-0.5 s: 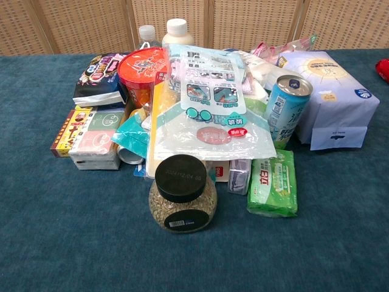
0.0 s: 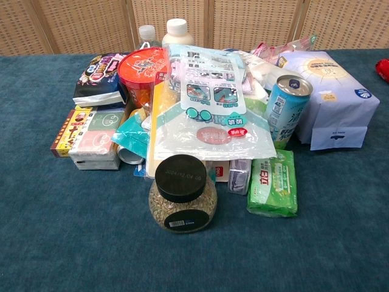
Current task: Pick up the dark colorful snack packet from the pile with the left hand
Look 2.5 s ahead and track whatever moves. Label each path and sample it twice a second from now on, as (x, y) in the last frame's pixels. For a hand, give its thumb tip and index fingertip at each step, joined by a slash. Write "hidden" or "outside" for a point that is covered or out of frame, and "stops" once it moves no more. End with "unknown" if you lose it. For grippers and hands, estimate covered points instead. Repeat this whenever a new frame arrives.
dark colorful snack packet: (102, 80) (102, 80) (102, 80) (103, 82) (103, 62) (26, 3)
five-fingered robot hand: outside outside (84, 104)/(104, 49) (101, 103)/(115, 52) (101, 77)/(109, 44) outside

